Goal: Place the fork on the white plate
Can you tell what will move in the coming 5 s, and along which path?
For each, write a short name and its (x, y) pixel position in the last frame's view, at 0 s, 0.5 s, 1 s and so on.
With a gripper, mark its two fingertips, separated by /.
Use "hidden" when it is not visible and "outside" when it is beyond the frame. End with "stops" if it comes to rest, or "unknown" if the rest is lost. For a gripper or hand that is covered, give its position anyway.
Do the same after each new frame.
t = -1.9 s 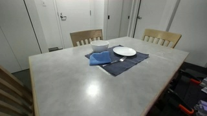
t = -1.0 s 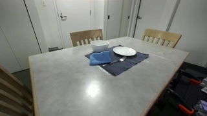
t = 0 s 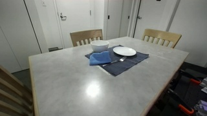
gripper: (159, 0)/outside (147, 3)/(155, 1) (138, 7)/(145, 6) (138, 7)/(145, 6) (133, 8)/(142, 8) (120, 14)/(130, 18) (113, 29)/(125, 32) (113, 32)/(125, 35) (116, 38)/(128, 41) (122, 47)/(133, 51) (122, 50)/(131, 56)

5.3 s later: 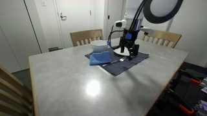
gripper: (122, 53)/(130, 60) (118, 59)/(125, 66) (115, 59)/(122, 66) (113, 61)/(119, 66) (114, 62)/(116, 64) (113, 61)/(118, 65) (113, 58)/(120, 64) (115, 60)/(119, 63) (117, 58)/(121, 61) (116, 59)/(120, 61) (115, 60)/(119, 63)

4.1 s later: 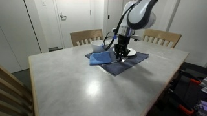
silver fork: (117, 61) (117, 62) (117, 62) (117, 62) (117, 62) (117, 62) (118, 60) (119, 56) (121, 51) stops
gripper: (117, 59)/(120, 61) (116, 59)/(119, 62) (116, 61)/(118, 63) (117, 62)/(119, 64) (117, 62)/(119, 64) (117, 63)/(118, 63) (117, 60)/(117, 61) (119, 57)/(119, 57) (122, 52)/(122, 52) (121, 49)/(121, 50) (121, 51)/(122, 51)

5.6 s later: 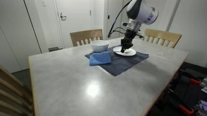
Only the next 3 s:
gripper: (122, 52)/(123, 53) (124, 55)/(125, 55) (125, 55)/(125, 55) (125, 55)/(125, 55) (125, 55)/(126, 56) (124, 51)/(129, 55) (126, 46)/(133, 49)

